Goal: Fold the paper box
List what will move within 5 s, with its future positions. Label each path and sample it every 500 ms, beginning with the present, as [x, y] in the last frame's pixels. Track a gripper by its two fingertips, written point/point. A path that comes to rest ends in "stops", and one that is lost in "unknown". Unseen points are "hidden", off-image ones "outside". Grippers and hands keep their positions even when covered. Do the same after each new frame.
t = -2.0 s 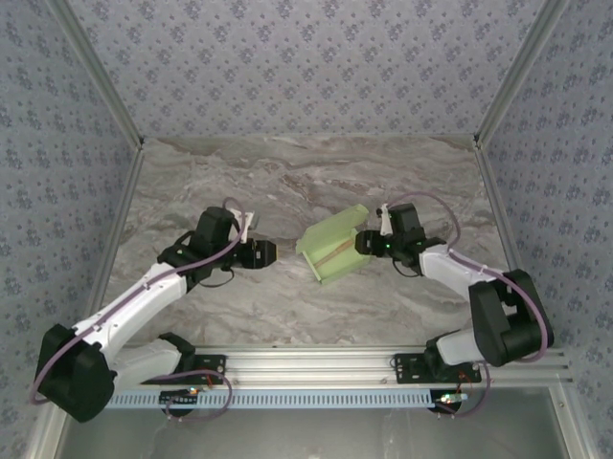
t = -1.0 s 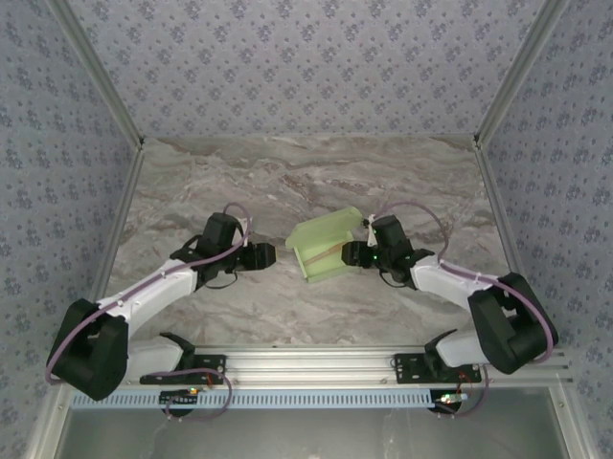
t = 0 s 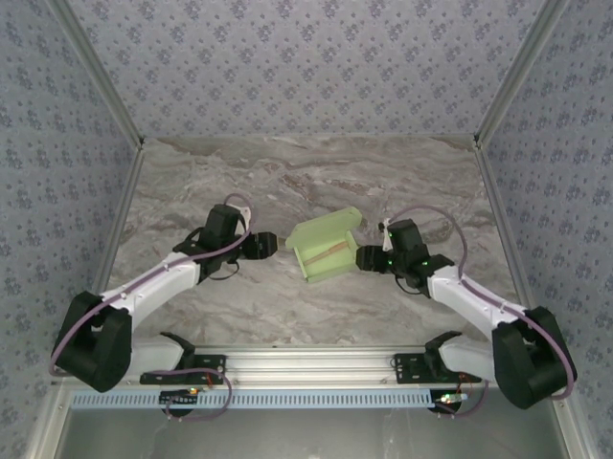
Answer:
light green paper box: [326, 245] [326, 245] [326, 245] [326, 244] [326, 244] [327, 242] [327, 239] [325, 234] stops
robot's left gripper: [256, 242]/[275, 241] [260, 229]/[278, 229] [272, 236]/[291, 245] [285, 237]/[296, 245] [292, 229]/[299, 234] [288, 227]/[296, 232] [294, 228]/[297, 230] [292, 223]/[294, 224] [297, 216]/[298, 216] [298, 212]/[298, 212] [298, 220]/[298, 220]
robot's right gripper: [360, 256]/[380, 256] [378, 225]/[397, 226] [356, 217]/[373, 209] [351, 216]/[364, 203] [344, 223]/[351, 212] [349, 226]/[357, 216] [353, 221]/[357, 218] [352, 220]/[353, 220] [353, 216]/[354, 216] stops

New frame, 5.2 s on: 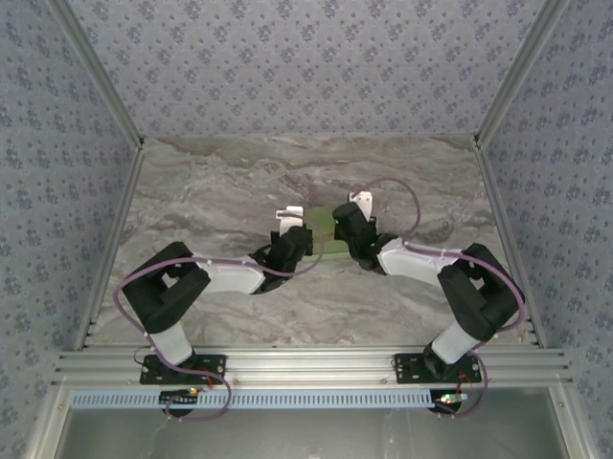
robot's right gripper: [352, 216]/[353, 216] [354, 222]/[355, 222] [354, 223]/[355, 223] [358, 214]/[359, 214] [357, 209]/[357, 209] [354, 215]/[356, 215] [354, 221]/[358, 222] [352, 223]/[363, 224] [351, 229]/[370, 229] [354, 193]/[377, 192] [335, 188]/[356, 187]

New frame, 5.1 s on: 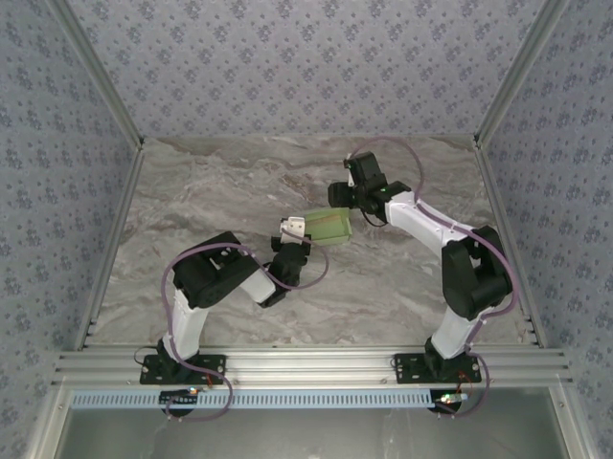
robot's left gripper: [293, 220]/[293, 220] [293, 222]/[295, 222] [286, 230]/[297, 232] [272, 232]/[290, 234] [262, 198]/[282, 199] [285, 195]/[305, 200] [284, 207]/[302, 212] [285, 217]/[302, 222] [287, 221]/[304, 226] [286, 221]/[304, 225] [288, 218]/[305, 219]
robot's right gripper: [335, 193]/[356, 192] [336, 203]/[356, 203] [335, 205]/[354, 204] [337, 211]/[357, 210] [338, 216]/[357, 215] [338, 217]/[357, 215] [336, 208]/[356, 206] [344, 233]/[365, 232] [346, 234]/[364, 241] [350, 234]/[360, 239] [350, 227]/[360, 230]

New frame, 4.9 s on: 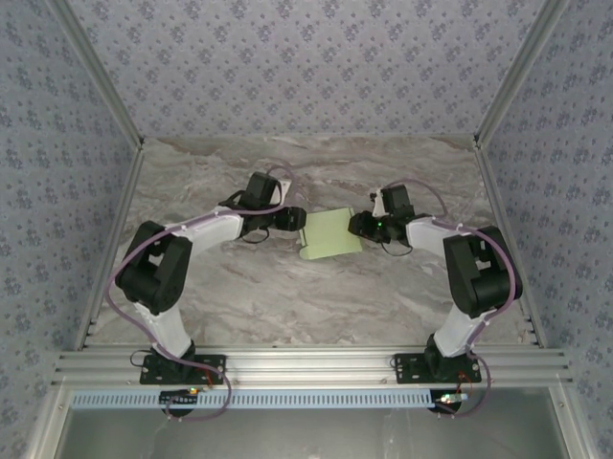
robot's left gripper: [286, 216]/[303, 219] [293, 228]/[305, 228] [302, 231]/[307, 231] [303, 228]/[306, 227] [302, 226]/[306, 226] [299, 226]/[308, 225] [292, 216]/[306, 216] [301, 199]/[316, 201] [310, 208]/[322, 210] [307, 209]/[319, 210] [306, 215]/[317, 216]
robot's right gripper: [351, 227]/[360, 230] [350, 228]/[359, 230] [349, 227]/[358, 229] [349, 226]/[355, 227] [350, 225]/[357, 226] [347, 217]/[359, 218] [351, 216]/[367, 216] [336, 264]/[353, 263] [339, 246]/[353, 249] [345, 236]/[357, 241] [345, 238]/[352, 243]

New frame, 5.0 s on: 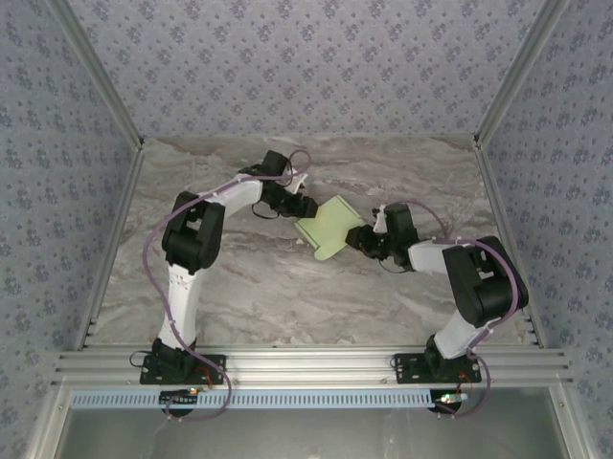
robot's left gripper: [306, 216]/[316, 216] [308, 217]/[317, 216] [315, 218]/[323, 217] [315, 221]/[324, 221] stops
robot's right gripper: [345, 238]/[352, 242] [348, 229]/[349, 231] [353, 222]/[353, 222] [357, 234]/[357, 234] [358, 236]/[360, 238] [356, 234]/[359, 236] [354, 228]/[357, 231] [351, 219]/[351, 219] [348, 214]/[348, 214] stops

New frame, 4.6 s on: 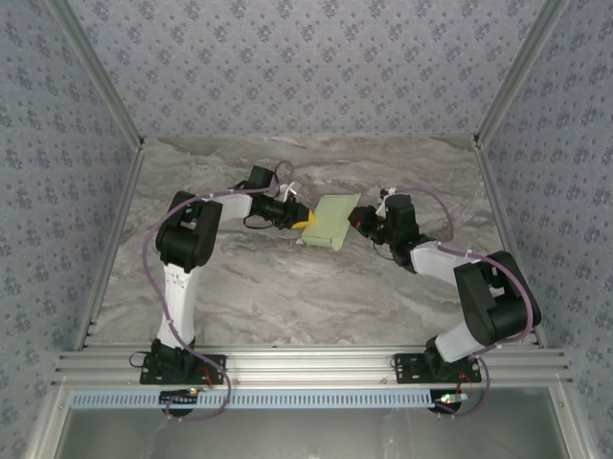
light green paper box: [330, 221] [332, 221] [332, 219] [332, 217] [330, 215] [329, 214] [330, 214] [330, 216] [326, 222] [323, 227] [322, 234]
robot's left gripper: [312, 224]/[314, 222] [315, 224]/[318, 222] [316, 225]/[320, 222] [313, 224]/[321, 220] [280, 209]/[297, 208] [302, 225]/[322, 235] [317, 219]/[334, 231] [320, 219]/[330, 227] [314, 220]/[321, 229] [306, 216]/[309, 226] [301, 227]/[301, 238]
robot's right gripper: [348, 214]/[348, 215] [349, 212]/[349, 213] [347, 210]/[347, 210] [344, 205]/[344, 205] [335, 202]/[335, 203] [333, 202]/[334, 202] [333, 202]/[334, 202] [333, 200]/[336, 202] [353, 193]/[365, 194] [364, 219]/[375, 211] [358, 225]/[365, 214]

